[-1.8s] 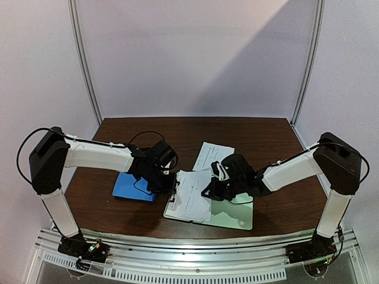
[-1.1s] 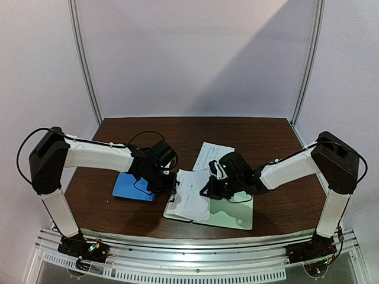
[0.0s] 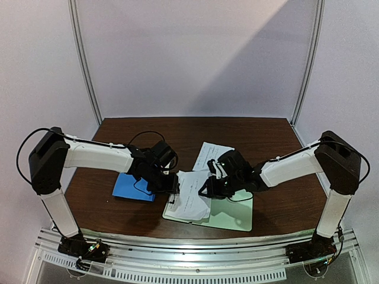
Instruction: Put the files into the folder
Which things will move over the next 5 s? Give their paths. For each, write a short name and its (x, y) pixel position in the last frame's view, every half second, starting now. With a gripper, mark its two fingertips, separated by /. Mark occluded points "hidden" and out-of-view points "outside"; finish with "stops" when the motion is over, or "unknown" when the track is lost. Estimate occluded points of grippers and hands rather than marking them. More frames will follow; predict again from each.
light green clipboard: (210, 201) (213, 201) (229, 204) (236, 205) (244, 206) (247, 206) (247, 206) (255, 201) (273, 192) (282, 189) (282, 189)
stack of white papers: (191, 195) (194, 197) (211, 200) (219, 202) (226, 204) (230, 205) (230, 205) (238, 201) (258, 192) (267, 187) (267, 187)
robot's left gripper: (167, 192)/(179, 192) (170, 193)/(178, 193) (190, 198)/(197, 198) (203, 201)/(211, 199) (168, 177)/(177, 174) (155, 178)/(165, 176) (153, 179)/(162, 178) (152, 180)/(161, 178) (151, 178)/(160, 176) (142, 166)/(159, 166) (118, 157)/(138, 156)
robot's right gripper: (199, 194)/(204, 194) (209, 188)/(221, 187) (223, 184)/(236, 183) (221, 185)/(234, 184) (199, 196)/(211, 194) (201, 203)/(214, 199) (204, 204)/(214, 201) (212, 200)/(220, 198) (241, 192)/(248, 190) (247, 189)/(256, 186) (235, 173)/(253, 168)

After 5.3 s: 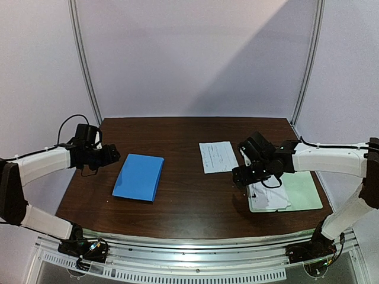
blue folder: (139, 177) (142, 177) (145, 176) (153, 179) (154, 179) (157, 180) (163, 182) (170, 185) (169, 185) (165, 187) (164, 188)
robot's left gripper: (105, 162)/(121, 156) (119, 168)/(129, 162) (128, 166)/(131, 164) (141, 157)/(141, 157) (130, 160)/(140, 156) (139, 171)/(148, 168) (156, 165)/(164, 164) (167, 164)/(173, 163) (168, 162)/(174, 162) (168, 163)/(174, 163) (168, 165)/(172, 165)
robot's right gripper: (234, 179)/(253, 174) (234, 180)/(253, 175) (233, 180)/(252, 175) (227, 181)/(245, 176) (195, 175)/(210, 174) (185, 166)/(197, 172) (192, 165)/(202, 172) (193, 168)/(200, 175) (190, 173)/(195, 178) (185, 175)/(190, 180) (188, 178)/(194, 184)

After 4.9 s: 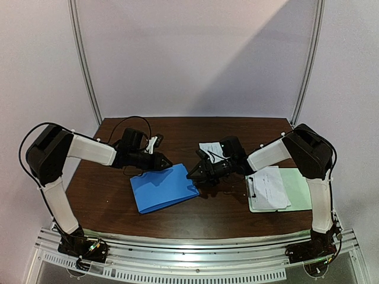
blue folder: (164, 188) (164, 187) (165, 186) (174, 178) (181, 172) (185, 170) (188, 169) (194, 171) (198, 174) (185, 168) (178, 169)
robot's left gripper: (168, 165)/(172, 165) (169, 165)/(172, 165) (167, 163)/(172, 163) (159, 147)/(174, 151) (167, 157)/(184, 172) (178, 164)/(192, 181) (184, 167)/(191, 175) (189, 169)/(189, 169) (187, 164)/(187, 164) (162, 153)/(162, 153) (157, 157)/(157, 157)
robot's right gripper: (188, 178)/(194, 184) (184, 180)/(189, 185) (184, 185)/(184, 186) (192, 172)/(192, 172) (196, 164)/(196, 164) (197, 160)/(197, 160) (198, 160)/(198, 160) (197, 155)/(204, 161) (200, 144)/(215, 153) (210, 140)/(225, 146) (196, 164)/(207, 166)

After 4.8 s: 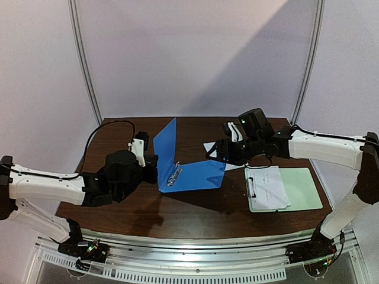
blue folder: (180, 167) (175, 172) (170, 177) (163, 177) (160, 177) (165, 176) (171, 176) (171, 176) (170, 175) stops
robot's left gripper: (157, 157)/(157, 157) (151, 160)/(151, 160) (134, 163)/(134, 163) (120, 182)/(127, 175) (131, 181)/(135, 175) (122, 173)/(129, 168) (137, 167)/(142, 169) (153, 170)/(159, 174) (158, 162)/(168, 165) (143, 163)/(153, 164) (145, 177)/(159, 180)
robot's right gripper: (206, 157)/(218, 160) (190, 182)/(198, 183) (187, 189)/(193, 189) (186, 188)/(191, 188) (185, 188)/(191, 187) (182, 185)/(188, 184) (181, 183)/(187, 183) stops

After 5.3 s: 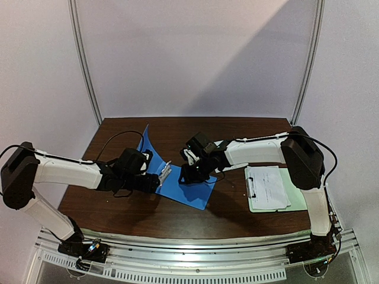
blue folder: (169, 176) (176, 168) (175, 167) (175, 167) (174, 167) (172, 163) (173, 162) (175, 161) stops
robot's left gripper: (144, 179)/(159, 183) (137, 177)/(156, 181) (134, 167)/(147, 170) (159, 166)/(172, 175) (163, 148)/(178, 155) (147, 153)/(165, 159) (149, 168)/(166, 174) (149, 172)/(163, 177) (138, 165)/(155, 170) (141, 153)/(157, 158) (148, 148)/(153, 150)
robot's right gripper: (181, 182)/(187, 182) (182, 181)/(188, 180) (182, 179)/(188, 179) (182, 179)/(188, 179) (182, 179)/(188, 179) (183, 180)/(188, 180) (184, 178)/(190, 178) (189, 173)/(195, 173) (189, 173)/(194, 173) (188, 172)/(194, 173) (210, 152)/(221, 155)

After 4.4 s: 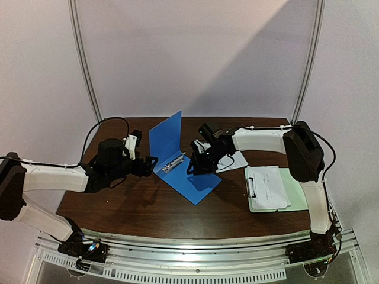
robot's left gripper: (139, 154)/(157, 159) (148, 148)/(154, 150) (144, 148)/(147, 149) (139, 147)/(153, 151) (134, 152)/(148, 157) (138, 155)/(151, 159) (141, 170)/(149, 176) (193, 166)/(203, 172) (214, 156)/(227, 159) (204, 160)/(216, 161) (207, 159)/(218, 159)
robot's right gripper: (188, 172)/(194, 173) (205, 155)/(215, 157) (237, 149)/(250, 155) (236, 149)/(247, 156) (232, 147)/(241, 154) (231, 149)/(237, 155) (232, 148)/(239, 154) (234, 149)/(241, 155) (235, 147)/(244, 153) (235, 145)/(244, 150) (228, 145)/(236, 151)

